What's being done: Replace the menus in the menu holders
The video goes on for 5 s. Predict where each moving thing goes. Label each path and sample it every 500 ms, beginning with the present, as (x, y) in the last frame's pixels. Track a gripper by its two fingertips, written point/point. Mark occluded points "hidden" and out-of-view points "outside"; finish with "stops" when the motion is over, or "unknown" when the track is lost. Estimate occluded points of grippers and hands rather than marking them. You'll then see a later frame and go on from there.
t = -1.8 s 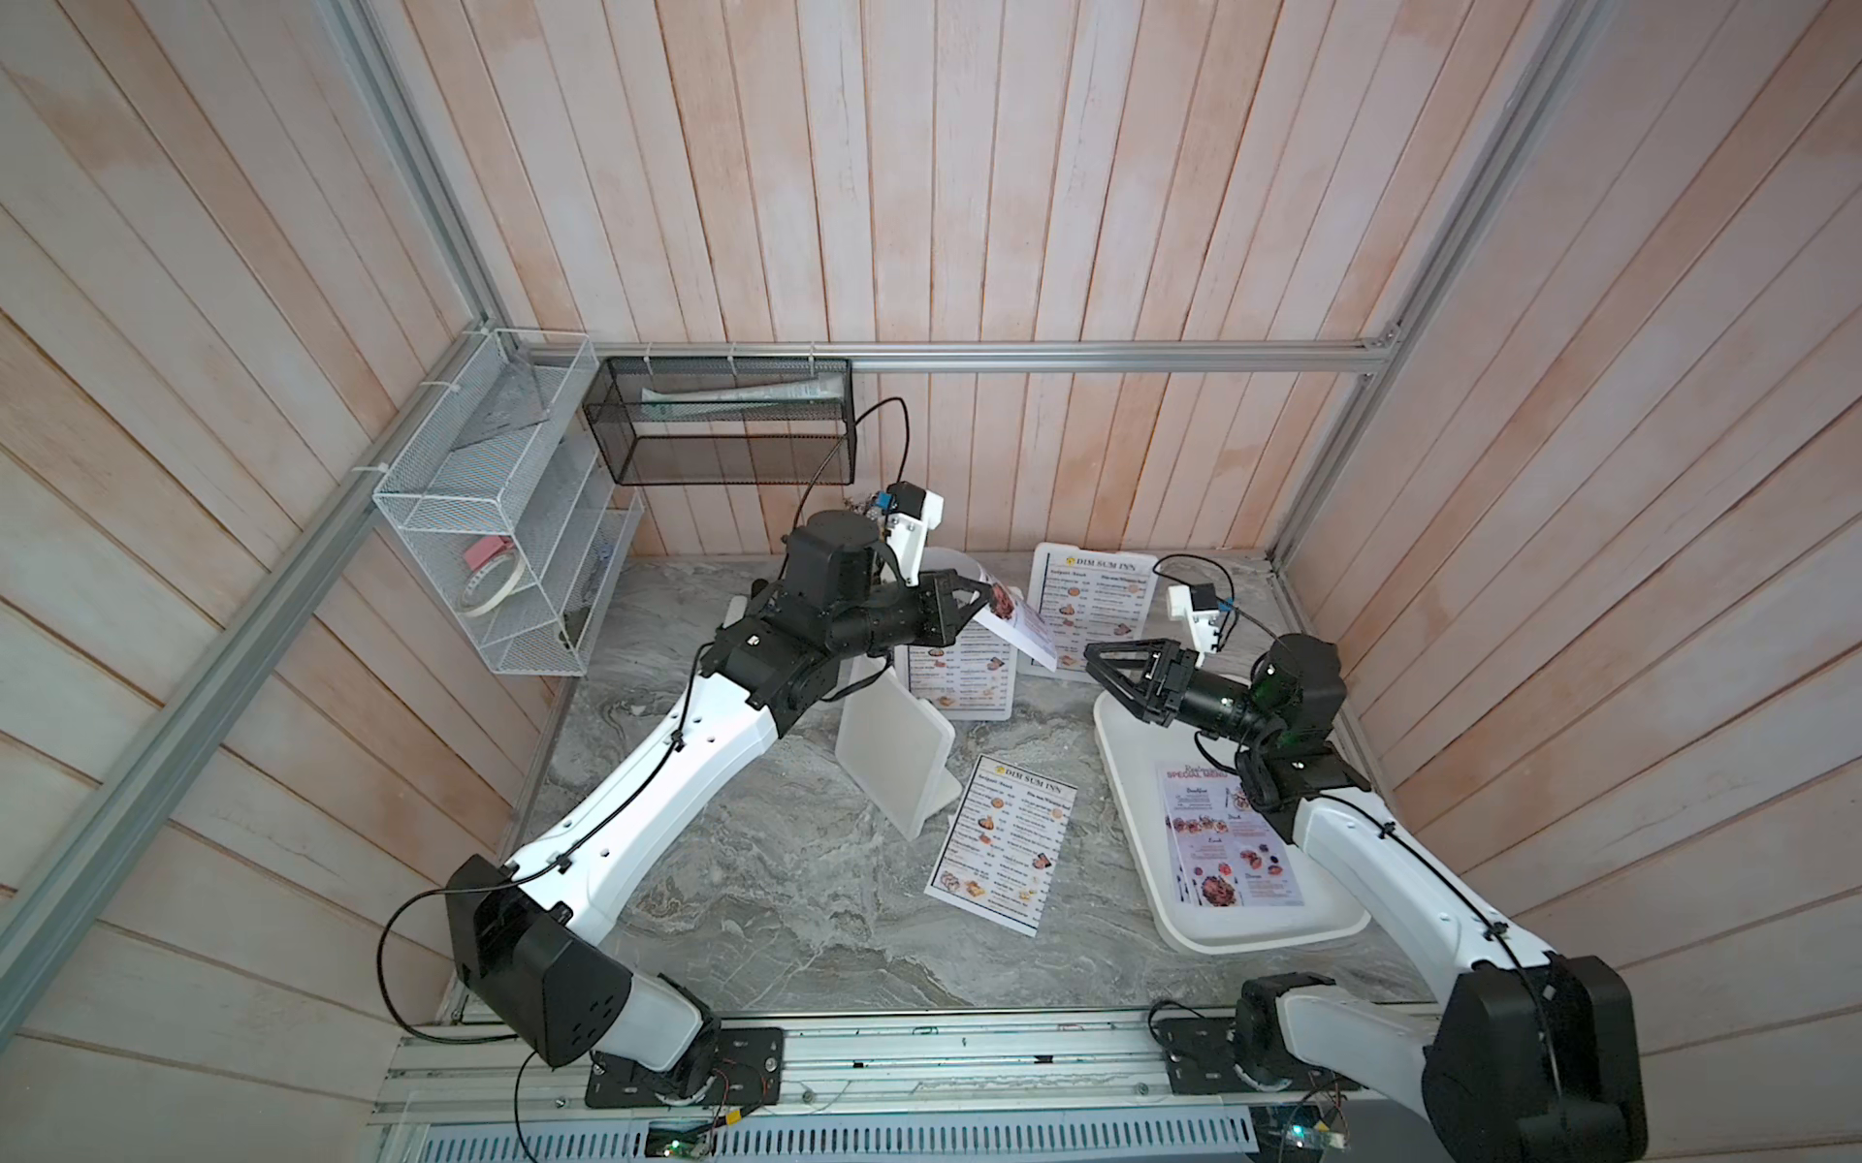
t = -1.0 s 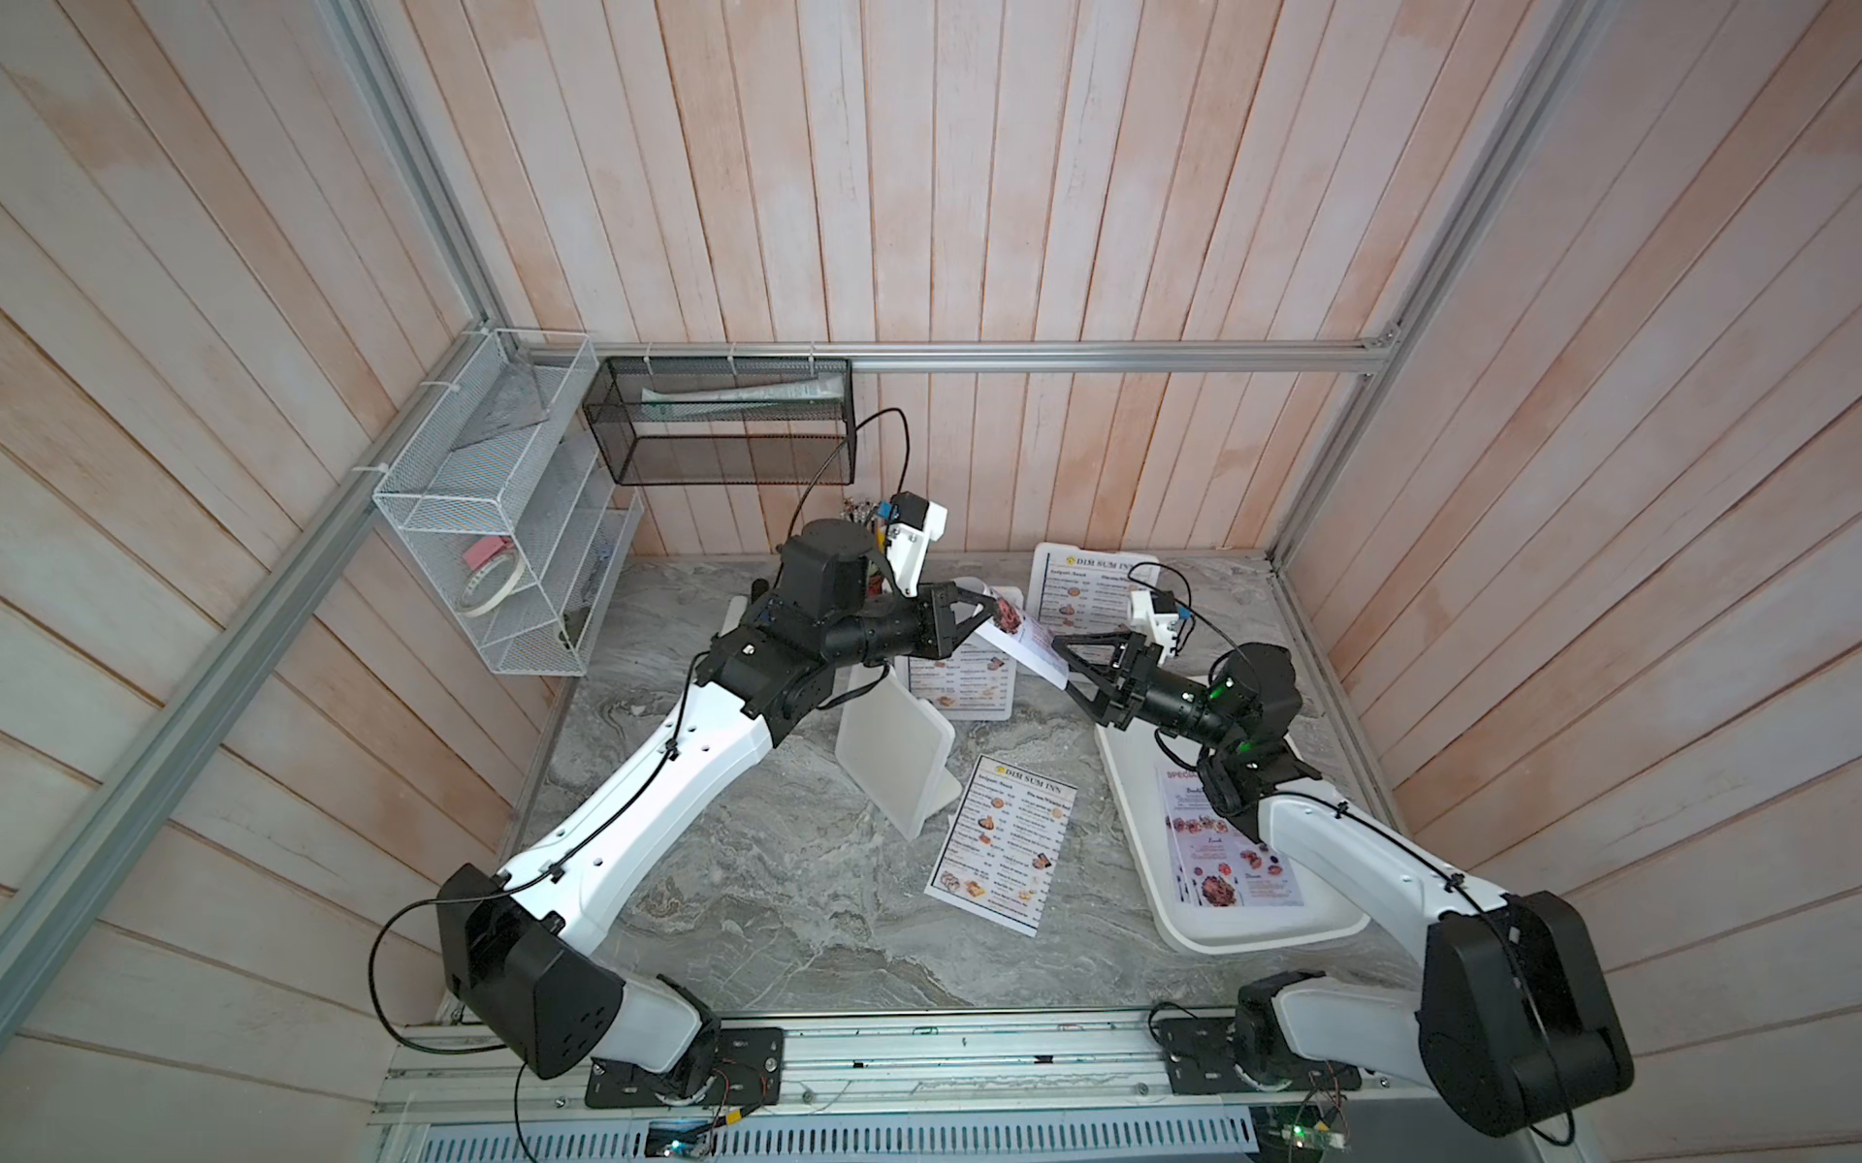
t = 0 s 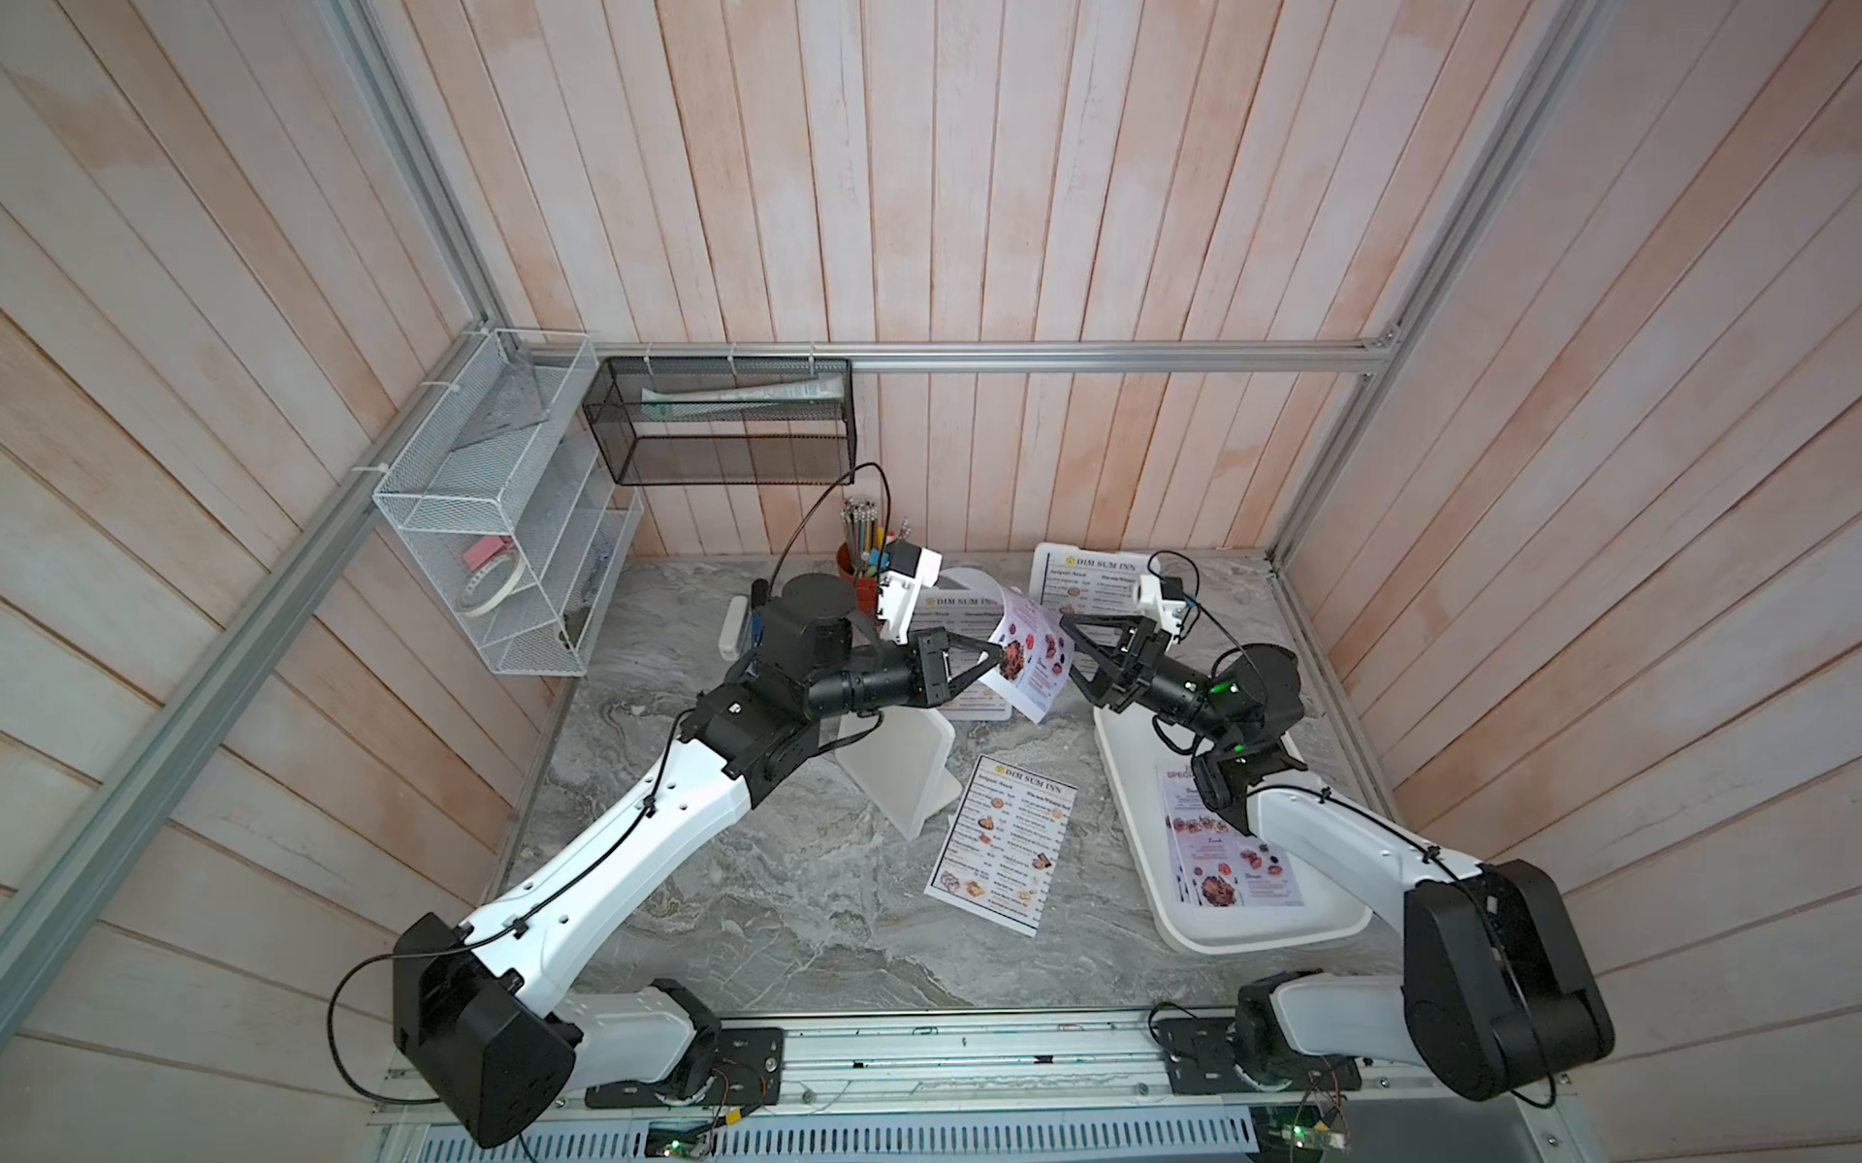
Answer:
pink special menu sheet: (1030, 654) (1039, 651) (1048, 647) (1053, 652) (1051, 668) (1052, 668) (1039, 622) (982, 613) (973, 603) (968, 610) (963, 619)
robot's left gripper: (1001, 654)/(1001, 654) (993, 668)/(993, 668) (984, 694)/(984, 694) (982, 697)/(983, 696) (982, 694)/(984, 693) (967, 695)/(987, 687) (854, 680)/(891, 666) (807, 707)/(833, 696) (827, 684)/(851, 676) (814, 679)/(841, 670) (805, 689)/(832, 679)
robot's right gripper: (1063, 620)/(1050, 643) (1076, 612)/(1062, 630) (1097, 614)/(1087, 624) (1100, 620)/(1097, 626) (1096, 627)/(1095, 629) (1091, 629)/(1091, 630) (1073, 599)/(1073, 599) (995, 586)/(995, 586) (991, 577)/(991, 577) (986, 585)/(986, 585) (981, 596)/(981, 596)

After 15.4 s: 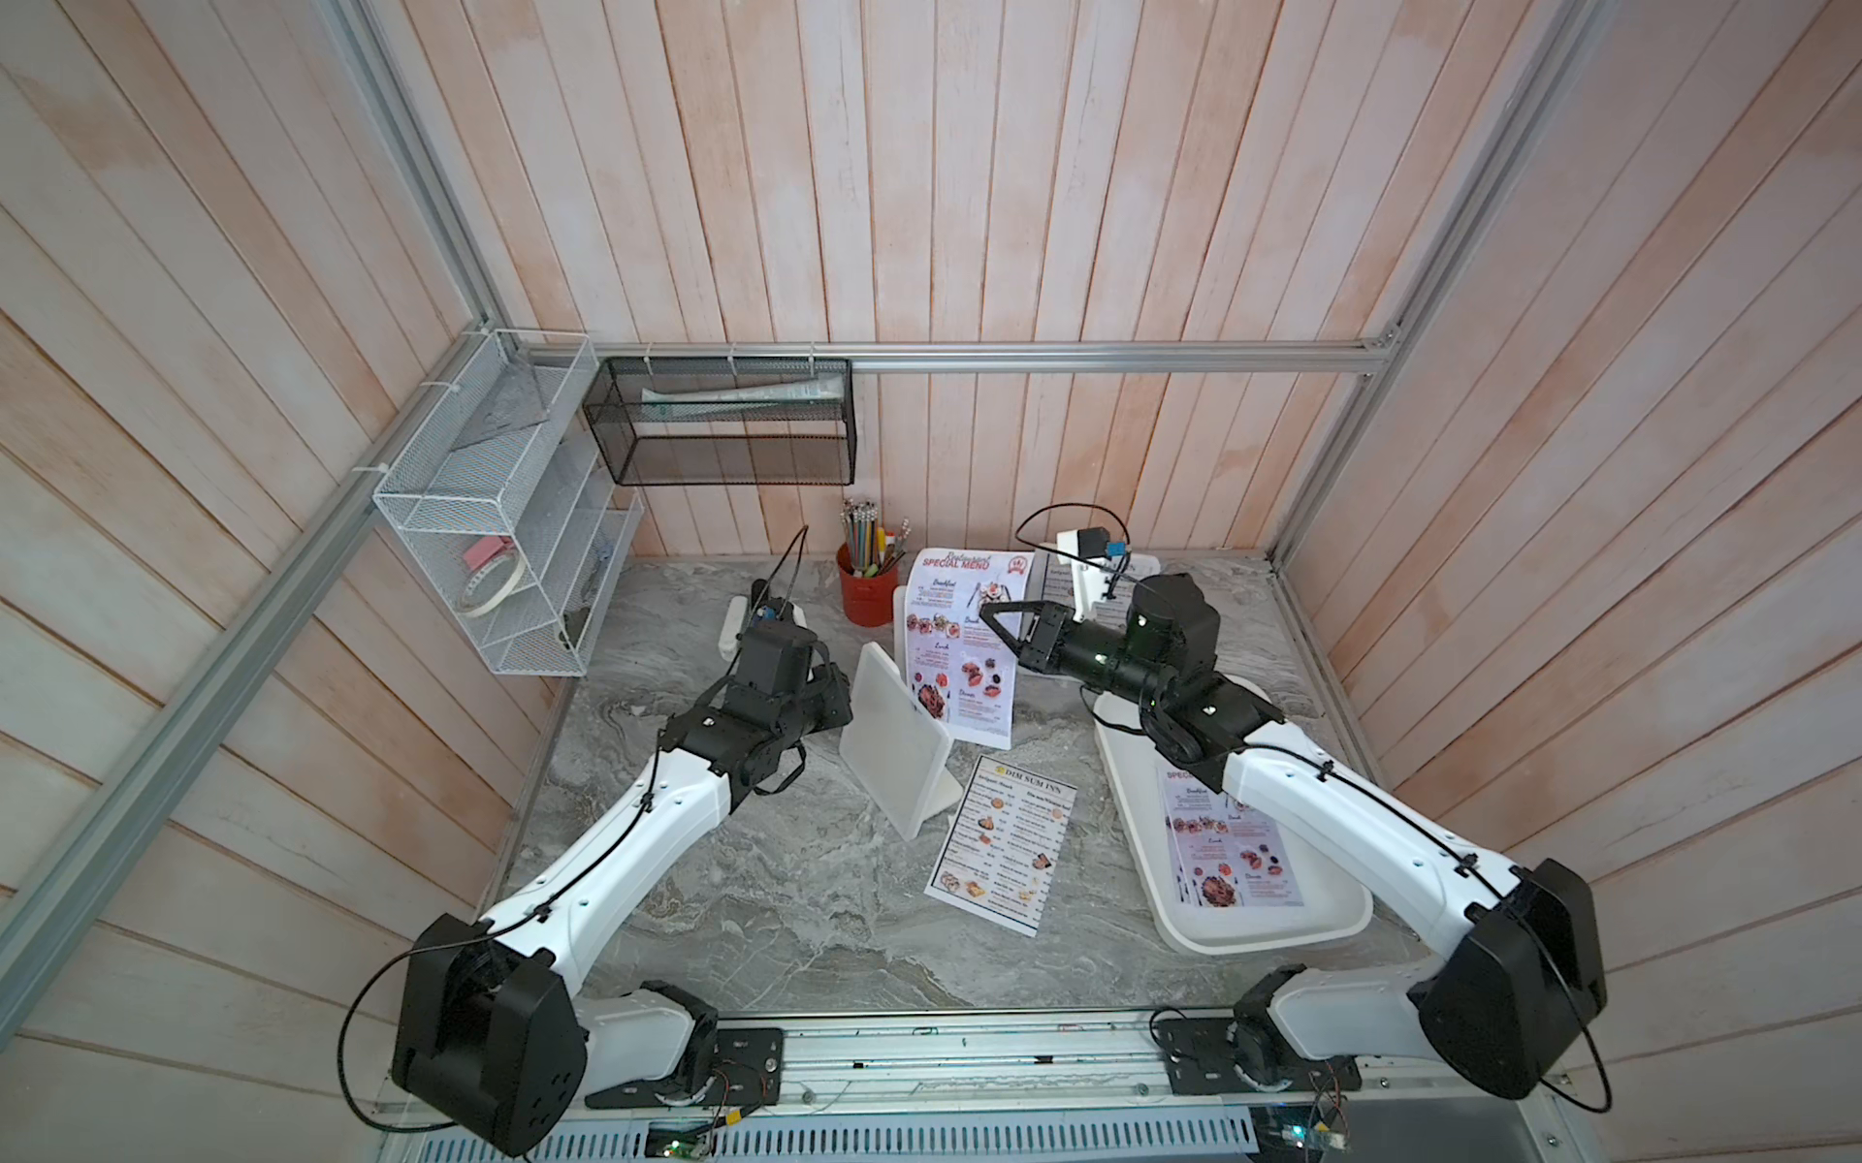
pink special menu sheet: (963, 643) (925, 637) (915, 622) (905, 620) (912, 629) (916, 639) (915, 656) (916, 680) (905, 704) (897, 734) (896, 748)
robot's left gripper: (819, 688)/(846, 681) (816, 692)/(843, 686) (814, 701)/(842, 695) (812, 701)/(841, 695) (812, 701)/(841, 695) (812, 701)/(841, 695) (813, 691)/(841, 685) (806, 676)/(849, 668) (805, 661)/(863, 650) (835, 639)/(902, 631) (848, 658)/(914, 659)
robot's right gripper: (983, 610)/(983, 610) (940, 611)/(940, 611) (929, 600)/(929, 599) (919, 605)/(919, 605) (925, 627)/(927, 625) (927, 636)/(930, 635) (932, 658)/(938, 654) (928, 685)/(939, 677) (925, 667)/(932, 663) (929, 677)/(943, 667) (957, 664)/(978, 654)

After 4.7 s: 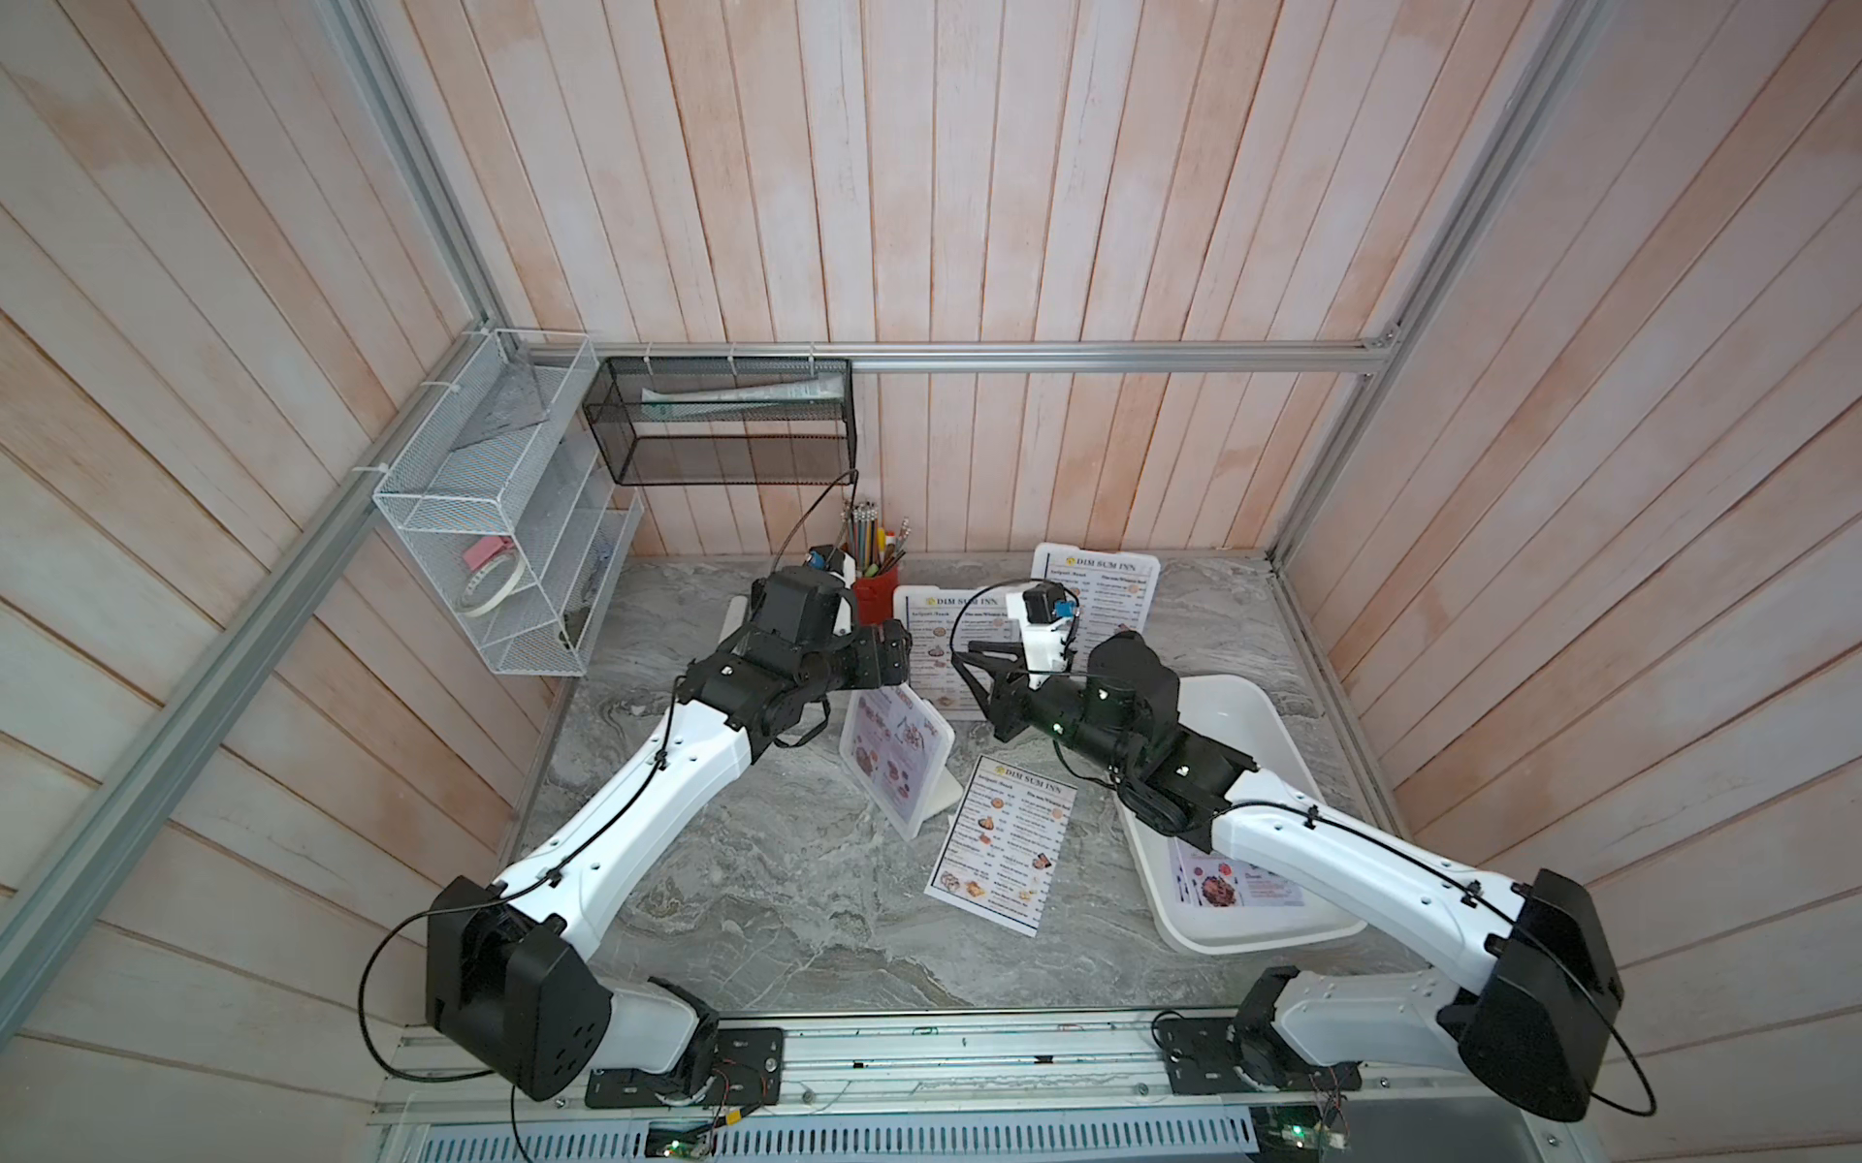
pink special menu sheet: (896, 744) (896, 750) (896, 739) (893, 739) (855, 723) (817, 707) (807, 691) (805, 676) (803, 660) stops
clear menu holder with white base: (899, 744) (899, 747) (899, 744) (896, 741) (860, 727) (825, 712) (814, 696) (810, 680) (806, 663) stops
robot's left gripper: (844, 644)/(909, 641) (842, 670)/(909, 671) (792, 651)/(862, 643) (760, 763)/(828, 747) (767, 803)/(829, 785) (801, 812)/(850, 798) (839, 781)/(874, 771) (840, 734)/(863, 727) (854, 689)/(876, 680) (851, 681)/(878, 672) (794, 713)/(838, 697)
robot's right gripper: (954, 656)/(968, 648) (945, 682)/(970, 668) (920, 718)/(948, 700) (908, 726)/(921, 718) (856, 702)/(867, 694) (811, 690)/(827, 673) (890, 636)/(912, 614) (940, 670)/(963, 655) (947, 685)/(971, 671) (989, 687)/(1013, 677) (1004, 681)/(1034, 674)

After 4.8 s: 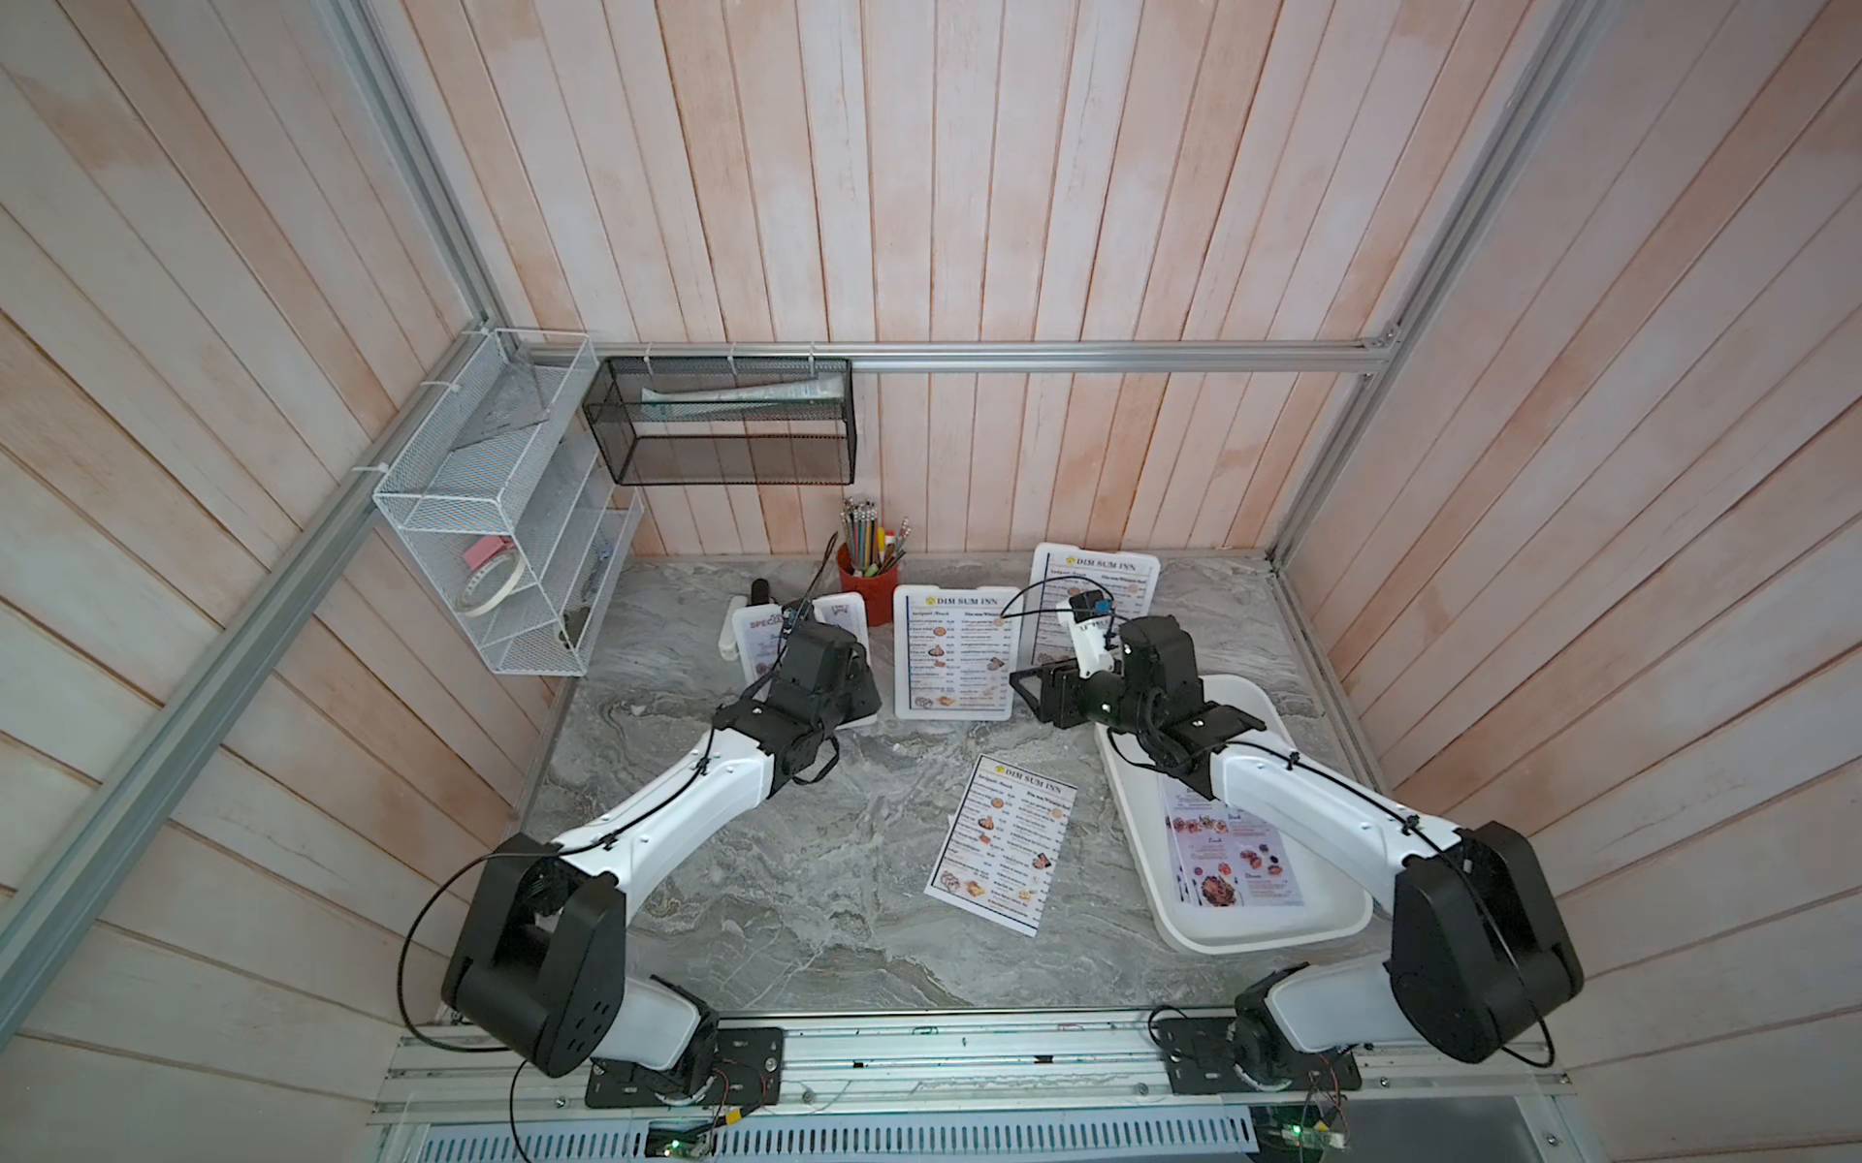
robot's left gripper: (831, 685)/(868, 673) (779, 734)/(824, 718) (774, 693)/(829, 675) (752, 577)/(818, 574) (771, 572)/(834, 578) (780, 579)/(841, 586) (786, 581)/(845, 588) (789, 584)/(846, 590) (780, 574)/(844, 577) (767, 648)/(834, 642) (814, 771)/(874, 763)
robot's right gripper: (1011, 678)/(1041, 671) (1003, 675)/(1034, 667) (996, 657)/(1025, 649) (988, 663)/(1017, 653) (987, 665)/(1016, 655) (985, 669)/(1013, 659) (986, 669)/(1014, 659) (986, 669)/(1014, 659) (986, 661)/(1014, 651) (1000, 645)/(1028, 637) (980, 649)/(1002, 640)

